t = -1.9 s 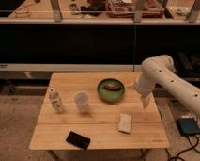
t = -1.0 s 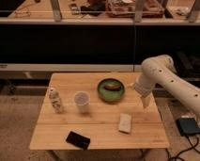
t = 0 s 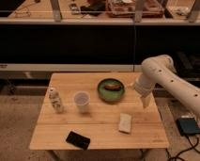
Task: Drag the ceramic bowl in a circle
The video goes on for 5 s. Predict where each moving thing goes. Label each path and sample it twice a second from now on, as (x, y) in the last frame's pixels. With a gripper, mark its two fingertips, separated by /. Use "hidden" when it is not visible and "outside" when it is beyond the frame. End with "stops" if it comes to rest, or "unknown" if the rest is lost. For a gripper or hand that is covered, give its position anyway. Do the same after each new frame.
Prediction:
green ceramic bowl: (111, 91) (111, 91) (111, 91) (111, 91) (111, 91) (110, 90) (109, 89) (109, 90) (115, 92) (126, 96) (129, 103)
dark red pepper: (112, 87) (112, 87) (112, 87) (112, 87) (112, 87) (112, 87) (110, 86) (110, 87) (115, 89) (125, 94) (128, 100)
robot's right gripper: (142, 106)/(126, 90) (140, 105)/(124, 90) (137, 102)/(119, 90) (136, 100)/(118, 90) (132, 98)/(115, 88) (128, 98)/(113, 88) (121, 97)/(114, 93) (120, 96)/(119, 96) (126, 96)/(125, 96) (140, 103)/(139, 102) (144, 109)/(143, 108)

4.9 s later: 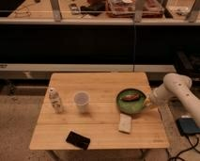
green ceramic bowl: (131, 101) (120, 112) (108, 110) (110, 97) (122, 93) (129, 95) (128, 102) (124, 107) (113, 101) (116, 93) (127, 91)
dark red pepper: (131, 98) (119, 108) (103, 108) (106, 95) (118, 90) (126, 92) (124, 99) (119, 104) (109, 99) (112, 91) (123, 89)
white rectangular sponge: (125, 123) (124, 135) stops
robot's right gripper: (145, 107)/(144, 107) (136, 113)/(135, 112) (124, 109)/(123, 109) (124, 98)/(123, 97) (133, 97)/(132, 96) (147, 101)/(146, 100) (149, 112)/(148, 111) (139, 108)/(138, 108) (125, 101)/(124, 101) (129, 94)/(128, 94) (141, 94)/(140, 94)

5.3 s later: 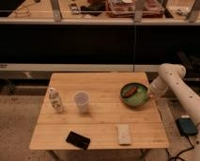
green ceramic bowl: (134, 95) (131, 103) (118, 107) (110, 103) (109, 95) (117, 91) (129, 95) (130, 101) (124, 105) (112, 104) (110, 97)
dark red pepper: (130, 92) (127, 101) (113, 107) (104, 103) (103, 95) (112, 89) (124, 92) (124, 99) (119, 104) (107, 104) (105, 97)
robot's right gripper: (149, 100)/(147, 99) (149, 106)/(147, 105) (133, 108)/(132, 108) (120, 101)/(119, 100) (122, 95)/(120, 94) (131, 93)/(130, 93) (143, 99)/(142, 99) (147, 105)/(146, 105) (140, 107)/(139, 106) (127, 104)/(126, 103) (124, 97)/(123, 96)

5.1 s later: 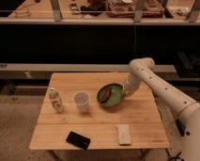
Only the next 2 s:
green ceramic bowl: (111, 95) (117, 90) (128, 91) (131, 97) (132, 101)
dark red pepper: (106, 96) (112, 89) (123, 88) (126, 95) (128, 100)
robot's right gripper: (125, 96)/(124, 95) (130, 93)/(129, 93) (141, 95)/(140, 95) (147, 102)/(146, 102) (147, 105)/(146, 104)

